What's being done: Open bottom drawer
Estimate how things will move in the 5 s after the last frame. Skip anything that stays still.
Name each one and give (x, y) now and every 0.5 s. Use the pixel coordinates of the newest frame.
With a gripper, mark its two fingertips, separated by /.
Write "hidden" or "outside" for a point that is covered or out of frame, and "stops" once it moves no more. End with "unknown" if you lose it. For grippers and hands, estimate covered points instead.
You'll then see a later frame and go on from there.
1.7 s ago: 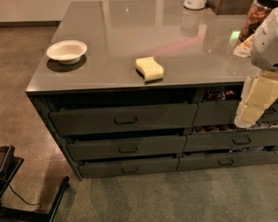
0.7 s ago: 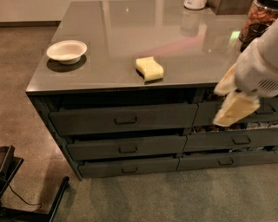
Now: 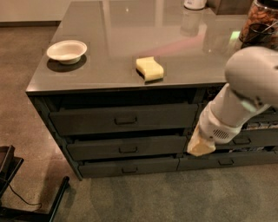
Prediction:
robot gripper: (189, 148)/(189, 152) (189, 149)/(189, 154) (185, 163)/(186, 168) (182, 176)/(182, 181) (182, 175)/(182, 179) (175, 174)/(175, 178) (169, 173)/(169, 176) (162, 173)/(161, 176) (161, 176)/(161, 179) (160, 180)/(159, 183) (154, 184)/(153, 187)

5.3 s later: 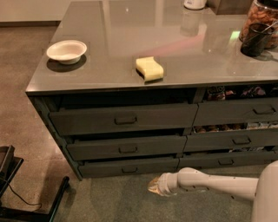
robot gripper: (149, 186)/(149, 189) (148, 185)/(148, 188) (147, 183)/(146, 186) (146, 176)/(146, 183) (147, 168)/(146, 186) (151, 159)/(148, 192) (151, 157)/(146, 192) (149, 157)/(145, 189) (147, 157)/(143, 188) (145, 157)/(141, 187) (144, 157)/(140, 186)

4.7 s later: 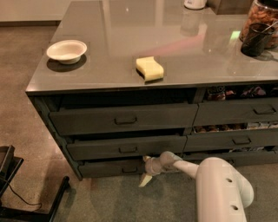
dark gray drawer with black handle: (129, 167) (129, 167) (129, 167) (129, 168) (129, 169) (129, 173) stops
robot gripper: (144, 157)/(140, 186) (143, 157)/(140, 186) (143, 157)/(140, 187) (143, 158)/(141, 186) (142, 159)/(141, 181) (141, 168)/(141, 181) (141, 171)/(141, 181) (141, 171)/(141, 181) (142, 168)/(144, 187) (145, 165)/(148, 196) (147, 168)/(151, 202)

